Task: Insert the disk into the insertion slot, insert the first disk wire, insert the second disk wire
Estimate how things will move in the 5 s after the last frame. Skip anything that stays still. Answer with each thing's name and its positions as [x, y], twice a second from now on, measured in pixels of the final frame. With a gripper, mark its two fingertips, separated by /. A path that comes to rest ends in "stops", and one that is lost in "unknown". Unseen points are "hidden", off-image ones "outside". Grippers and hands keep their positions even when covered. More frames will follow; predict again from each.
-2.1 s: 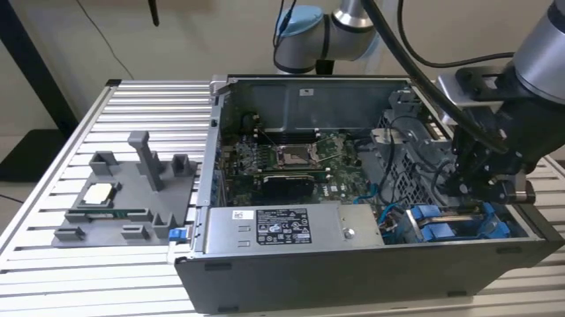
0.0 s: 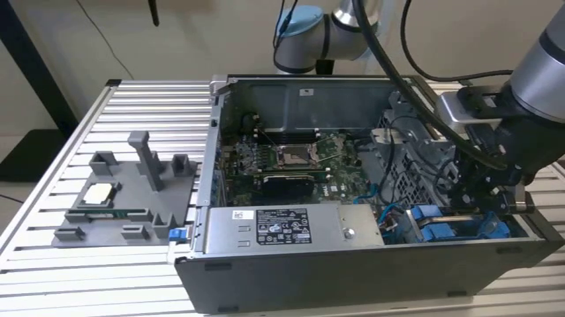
gripper: [456, 198]/[458, 202] [457, 198]/[458, 202] [457, 199]/[459, 203] [457, 199]/[458, 203] [457, 200]/[458, 204] [456, 202]/[457, 206] [455, 202]/[457, 207] [459, 193]/[463, 202] [467, 182]/[471, 191] stops

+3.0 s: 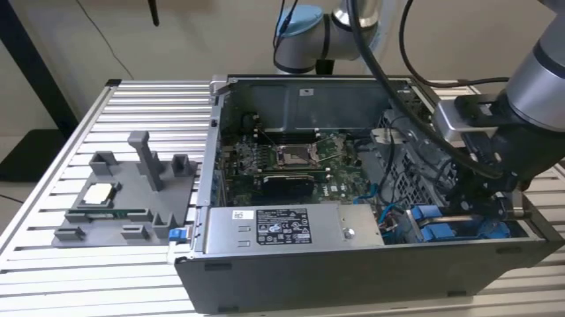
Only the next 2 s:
gripper: [455, 202]/[457, 207] [459, 193]/[463, 202] [467, 182]/[471, 191] stops

